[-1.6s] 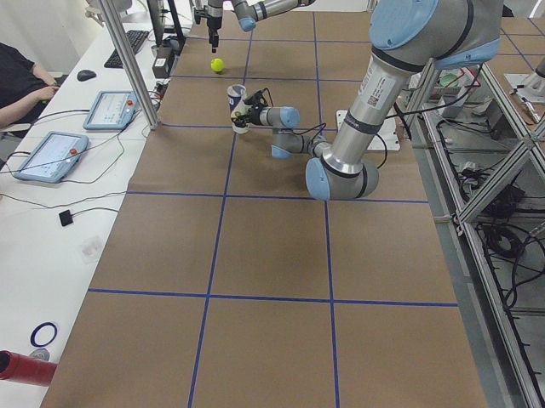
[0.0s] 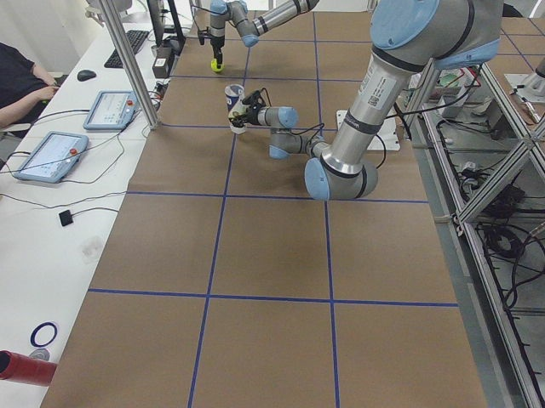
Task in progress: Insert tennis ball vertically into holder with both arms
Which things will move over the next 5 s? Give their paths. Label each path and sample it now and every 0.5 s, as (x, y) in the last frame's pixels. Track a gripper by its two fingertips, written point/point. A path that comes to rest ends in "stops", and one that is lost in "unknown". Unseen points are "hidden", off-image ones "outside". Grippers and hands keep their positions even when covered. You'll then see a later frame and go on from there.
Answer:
yellow tennis ball: (217, 65) (213, 60) (209, 56) (208, 54) (223, 70) (232, 80) (234, 82) (236, 87) (237, 96) (238, 105) (239, 113)
robot's right gripper: (221, 71)/(218, 61) (219, 71)/(216, 64) (210, 64)/(208, 58) (207, 57)/(209, 54) (222, 72)/(226, 70) (233, 90)/(237, 86) (233, 89)/(236, 85) (233, 87)/(237, 83) stops

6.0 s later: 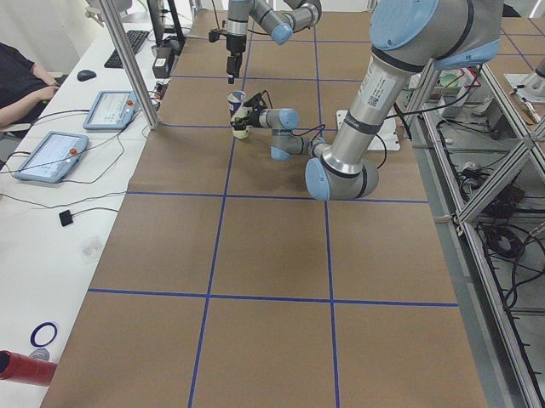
robot's left gripper: (232, 123)/(244, 113) (231, 121)/(244, 111) (232, 120)/(245, 111) (239, 136)/(252, 126) (245, 150)/(260, 140) (217, 160)/(234, 147) (190, 196)/(207, 179) (173, 232)/(193, 213) (189, 273)/(204, 250) (208, 279)/(218, 252) (220, 285)/(227, 257)
robot's right gripper: (233, 86)/(237, 80) (232, 85)/(237, 79) (232, 84)/(237, 79) (232, 81)/(237, 76) (231, 69)/(236, 64) (232, 52)/(234, 47) (237, 40)/(237, 33) (247, 27)/(245, 21) (259, 16)/(256, 10) (266, 15)/(264, 9) (265, 13)/(263, 7)

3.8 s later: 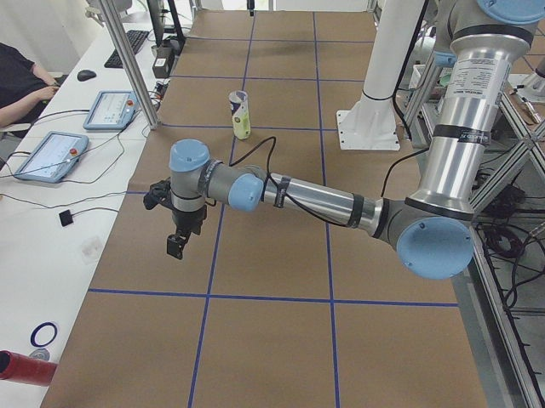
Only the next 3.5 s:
robot's left gripper: (181, 259)/(197, 237) (204, 280)/(216, 254) (214, 283)/(222, 254) (230, 292)/(235, 263) (235, 295)/(239, 265) (235, 295)/(239, 265) stops
robot's right gripper: (254, 18)/(252, 12) (265, 16)/(263, 10) (265, 13)/(263, 7) (265, 13)/(263, 7) (268, 10)/(267, 4) stops

